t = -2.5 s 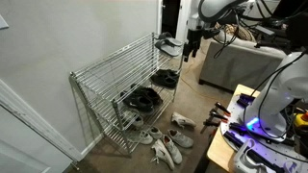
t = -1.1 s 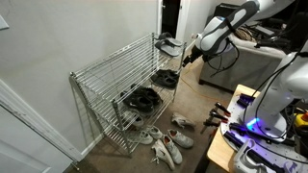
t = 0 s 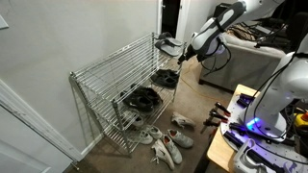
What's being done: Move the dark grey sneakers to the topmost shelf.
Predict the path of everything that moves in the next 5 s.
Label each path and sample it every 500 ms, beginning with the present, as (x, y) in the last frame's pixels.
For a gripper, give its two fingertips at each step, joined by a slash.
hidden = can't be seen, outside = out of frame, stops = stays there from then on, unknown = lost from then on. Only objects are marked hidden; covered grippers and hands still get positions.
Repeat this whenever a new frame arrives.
gripper: (186, 60)/(179, 64) (185, 62)/(177, 65) (182, 67)/(175, 71) (179, 70)/(173, 75) (177, 71)/(174, 77) (177, 73)/(174, 80) (177, 73)/(174, 80) (175, 75)/(172, 81) (175, 78)/(173, 84) (175, 81)/(174, 84) (176, 83)/(176, 84)

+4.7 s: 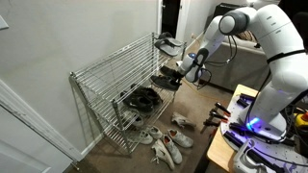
dark grey sneaker: (166, 83) (168, 85) (178, 81) (187, 76) (197, 72) (198, 64) (198, 58) (196, 53) (189, 49) (166, 49) (150, 54)
dark grey sneaker: (171, 74) (173, 74) (182, 70) (192, 65) (201, 60) (203, 51) (204, 45) (203, 37) (197, 32) (175, 33) (160, 41)
gripper: (175, 82)/(175, 84) (178, 84)/(177, 85) (187, 84)/(186, 86) (199, 77)/(199, 79) (208, 63)/(207, 65) (209, 54)/(208, 56) (209, 49)/(208, 51) (213, 42)/(212, 45) (205, 39)/(203, 41) (182, 44)/(181, 46) (166, 52)/(165, 53)

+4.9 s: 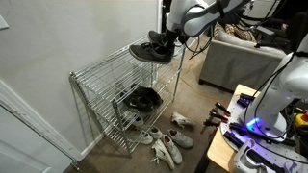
dark grey sneaker: (151, 54) (146, 55) (143, 53) (143, 56) (140, 57) (137, 56) stops
dark grey sneaker: (161, 41) (156, 44) (154, 42) (154, 47) (153, 48) (151, 47) (150, 46) stops
gripper: (167, 51)/(166, 53) (162, 53)/(160, 54) (160, 52)/(158, 53) (157, 54)/(156, 54) (152, 55)/(148, 57) (150, 52)/(143, 56) (150, 51)/(143, 55) (148, 50)/(142, 54) (148, 50)/(142, 54) (148, 50)/(142, 54) (149, 47)/(144, 53)

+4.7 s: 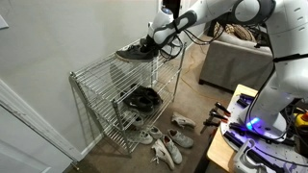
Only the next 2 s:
gripper: (148, 49)/(142, 54) (152, 47)/(146, 53) (157, 44)/(150, 50) (162, 44)/(154, 48) (171, 48)/(163, 53)

